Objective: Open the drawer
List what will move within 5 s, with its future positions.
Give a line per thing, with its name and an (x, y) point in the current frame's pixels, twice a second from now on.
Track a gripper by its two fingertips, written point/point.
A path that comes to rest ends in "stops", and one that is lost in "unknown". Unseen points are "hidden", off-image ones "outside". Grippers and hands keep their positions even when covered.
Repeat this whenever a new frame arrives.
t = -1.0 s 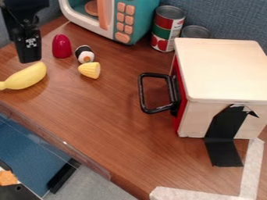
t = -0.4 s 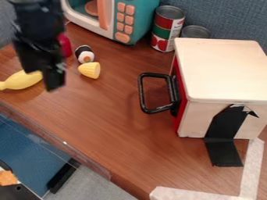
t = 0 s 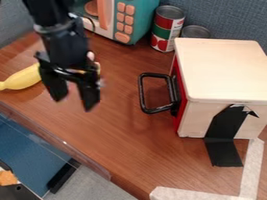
wooden drawer with red front and black handle: (204, 92) (204, 92) (204, 92) (204, 92) (204, 92) (195, 92) (181, 92) (165, 92) (150, 91) (147, 91) (146, 91)
black robot gripper: (58, 101)/(89, 111) (98, 107)/(132, 112) (116, 91)/(149, 90) (119, 95)/(150, 93) (126, 104)/(150, 101) (126, 105)/(138, 104) (113, 104)/(123, 104) (97, 102)/(108, 101) (82, 100)/(92, 99) (78, 100)/(89, 98) (75, 80)/(101, 78)

